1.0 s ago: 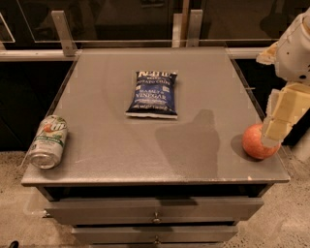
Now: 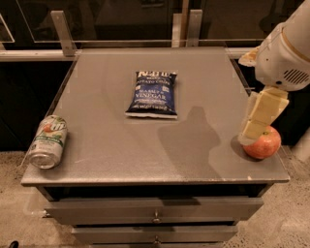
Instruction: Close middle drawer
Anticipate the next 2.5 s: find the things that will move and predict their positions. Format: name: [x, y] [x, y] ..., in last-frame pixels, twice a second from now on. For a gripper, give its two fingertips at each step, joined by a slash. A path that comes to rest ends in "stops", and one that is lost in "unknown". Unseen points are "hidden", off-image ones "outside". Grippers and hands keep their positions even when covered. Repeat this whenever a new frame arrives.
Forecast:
robot gripper: [245, 142]/[240, 62] [219, 137]/[217, 66] [195, 130]/[194, 70] [174, 125]/[174, 73] [161, 122]/[163, 77] [154, 119]/[156, 80]

